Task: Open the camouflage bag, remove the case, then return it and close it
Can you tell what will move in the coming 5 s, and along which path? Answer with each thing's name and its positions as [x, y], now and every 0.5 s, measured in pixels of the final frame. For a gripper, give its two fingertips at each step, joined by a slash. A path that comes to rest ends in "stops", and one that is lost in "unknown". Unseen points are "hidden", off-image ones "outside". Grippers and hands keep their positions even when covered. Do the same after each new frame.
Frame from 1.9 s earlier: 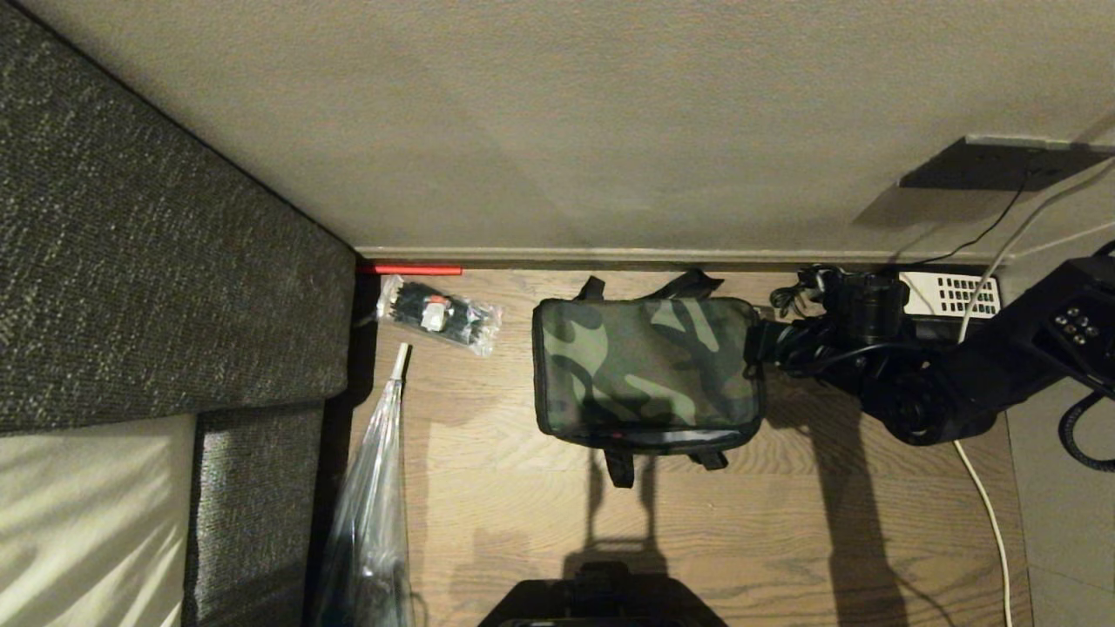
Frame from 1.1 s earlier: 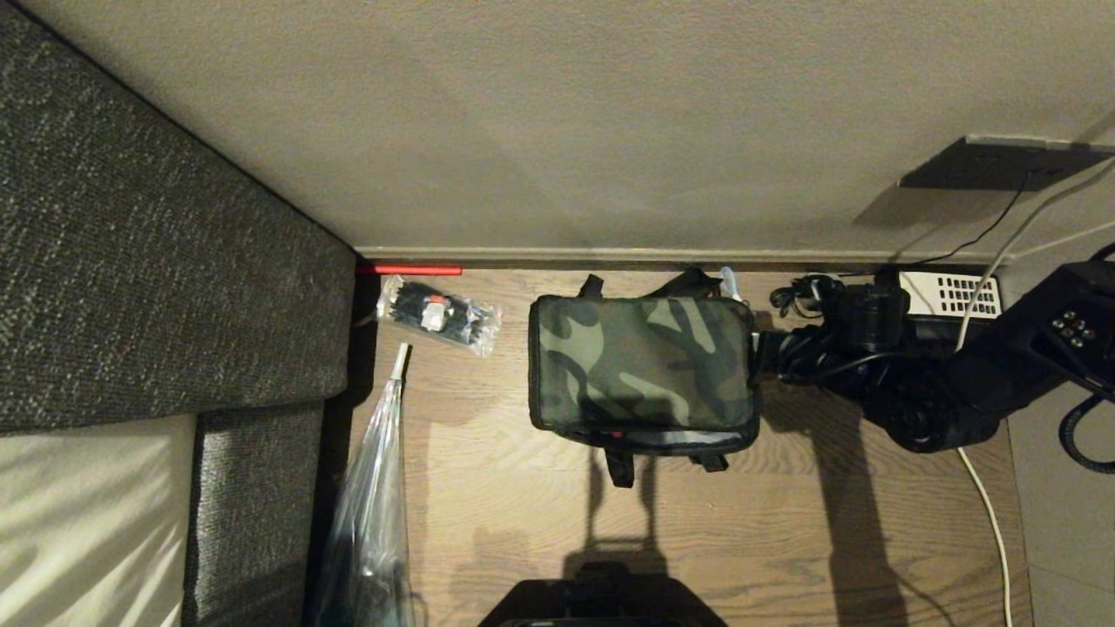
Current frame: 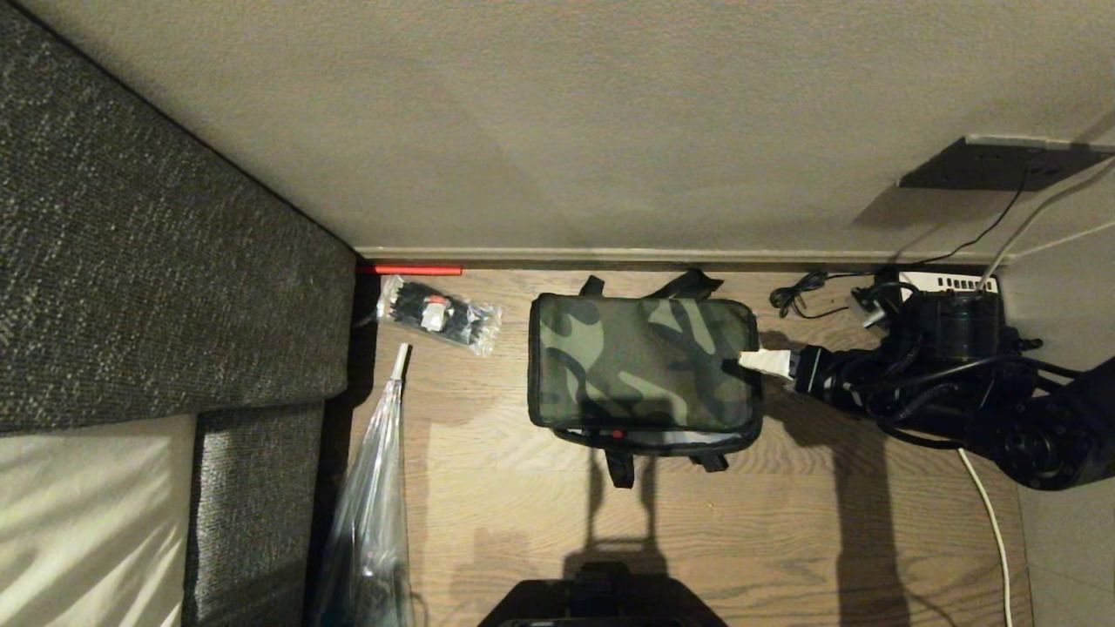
robot's right gripper: [741, 345]/[783, 363] [712, 343]/[755, 361] [719, 354]/[765, 364] [708, 356]/[753, 369] [697, 348]/[739, 371] [699, 323]/[736, 360] [688, 300]/[721, 344] [689, 319]/[729, 352] [693, 335]/[738, 361] [681, 342]/[724, 370] [664, 328]/[702, 362]

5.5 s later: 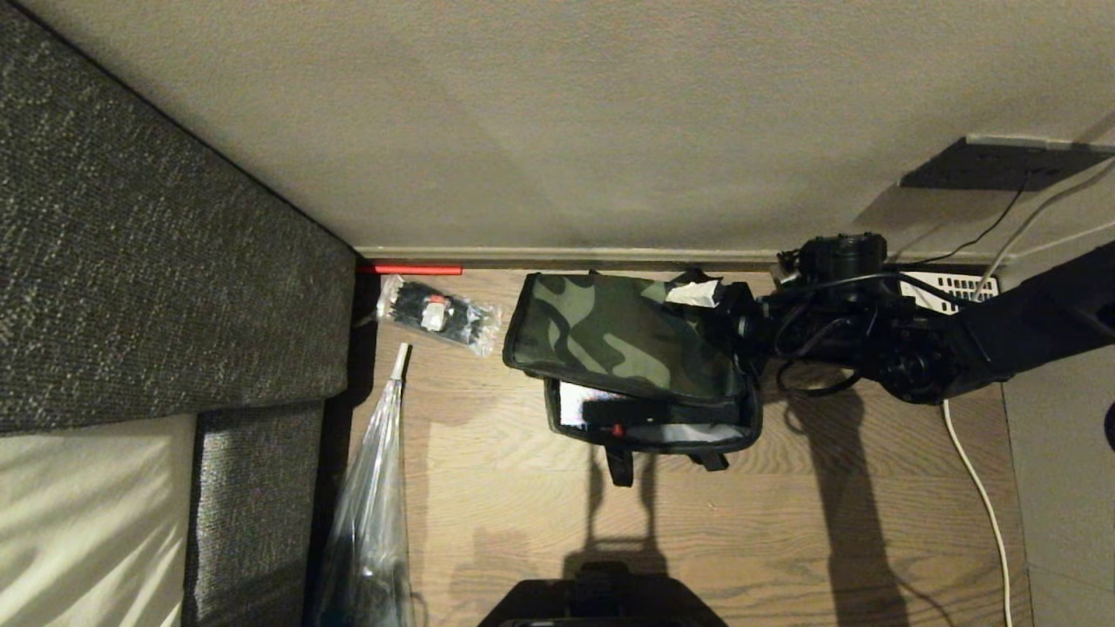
camouflage bag: [638, 361] [643, 361] [648, 361] [651, 335] [653, 320] stops
robot's right gripper: [669, 282]/[696, 333] [695, 243]/[718, 297] [715, 211]/[736, 266] [724, 192]/[743, 246] [724, 194]/[746, 242] [729, 263]/[751, 286] [790, 346]/[791, 347] [958, 449]/[960, 449] [1103, 625]/[1106, 625] outside outside

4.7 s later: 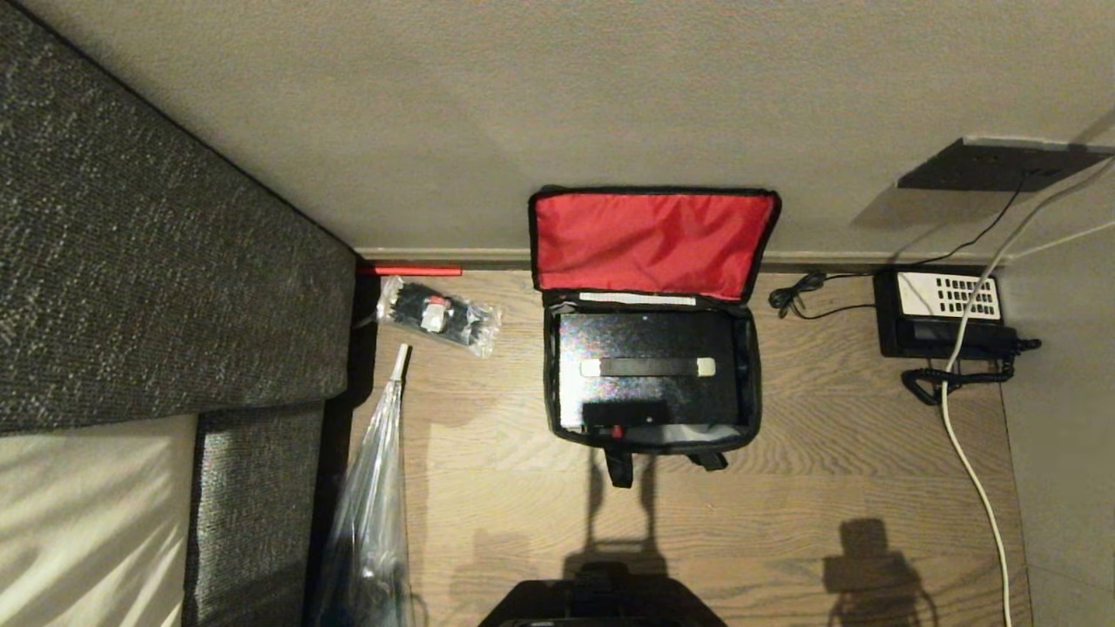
camouflage bag: [653, 320] [653, 320] [653, 316] [652, 310] [651, 307] [645, 323] [639, 342] [636, 361] stops
black case with handle: [648, 371] [648, 371] [648, 366] [647, 360] [646, 357] [643, 369] [639, 384] [636, 401] stops
robot's right gripper: outside outside outside outside outside outside outside outside outside outside [1050, 436]/[1053, 436]

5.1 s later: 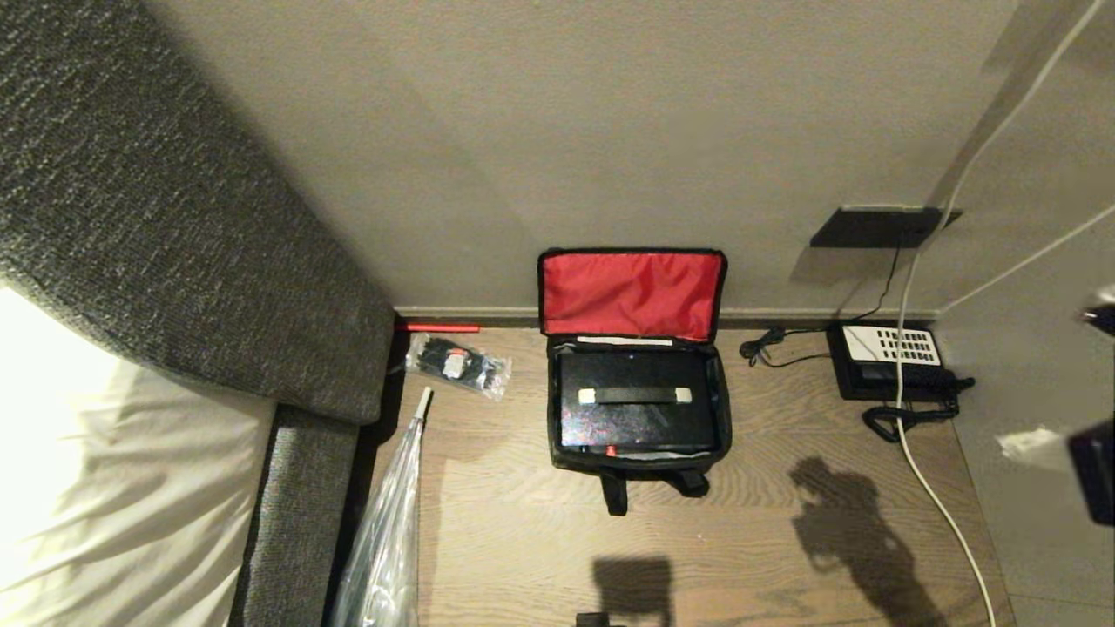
robot's right gripper: [1002, 411]/[1004, 410] [752, 394]/[782, 360] [667, 414]/[693, 357] [637, 404]/[658, 347] [638, 403]/[653, 347] [634, 395]/[650, 341] [635, 397]/[642, 344] [623, 388]/[634, 337] [633, 400]/[645, 349] [634, 396]/[647, 343] [635, 391]/[648, 338]

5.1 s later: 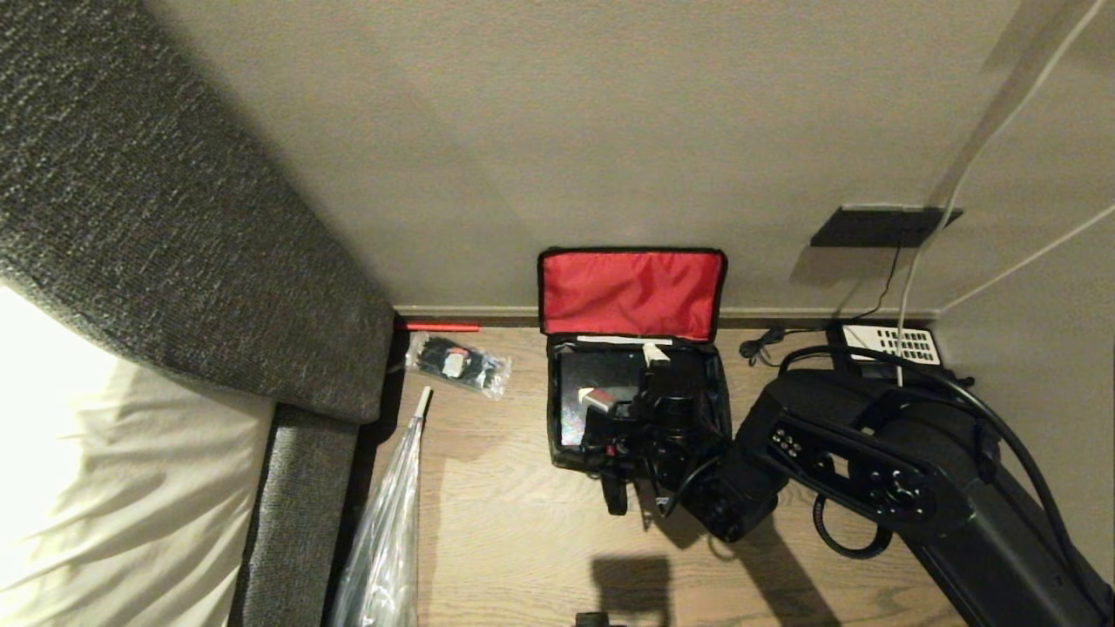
camouflage bag: [636, 362] [637, 352] [639, 341] [639, 335] [638, 334] stops
black case with handle: [636, 402] [637, 393] [639, 383] [639, 379] [639, 377] [638, 375] [638, 374] [638, 374] [638, 374] [636, 370] [635, 365]
robot's right gripper: [635, 391]/[648, 338] [635, 392]/[648, 339] [635, 390]/[649, 337] [637, 382]/[652, 328] [642, 372]/[656, 317] [634, 361]/[650, 308] [629, 375]/[643, 323] [632, 360]/[644, 311] [633, 363]/[644, 317] [630, 356]/[644, 311] [632, 348]/[648, 303]

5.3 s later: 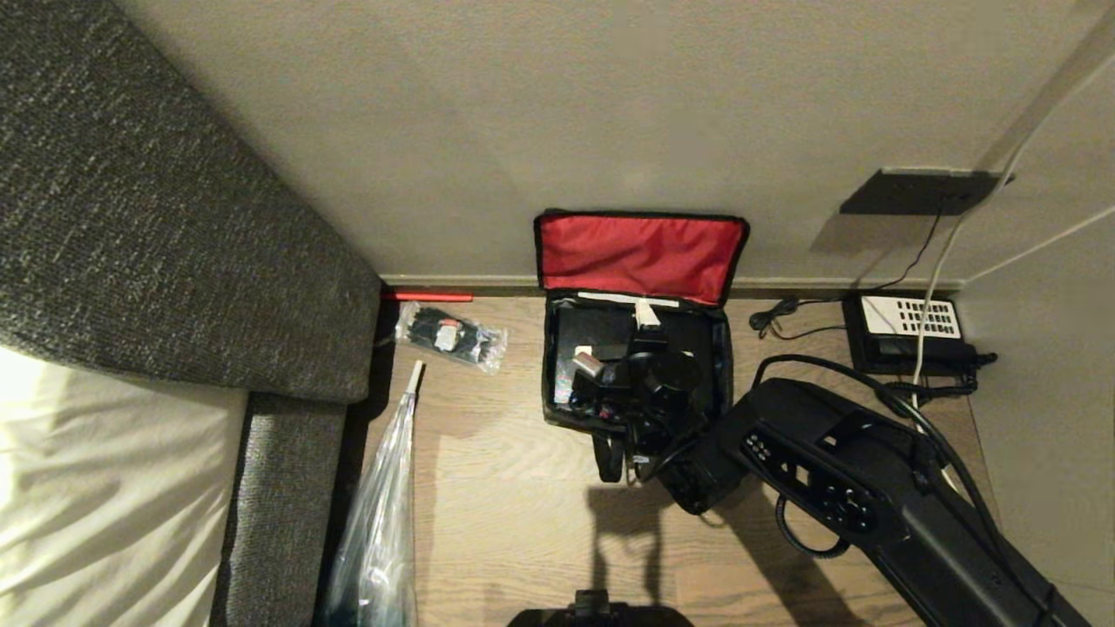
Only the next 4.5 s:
robot's right gripper: [635, 339]/[652, 295] [634, 332]/[652, 288] [634, 332]/[653, 288] [637, 329]/[649, 300] [642, 317]/[644, 313] [641, 315]/[643, 311] [636, 304]/[638, 300] stops

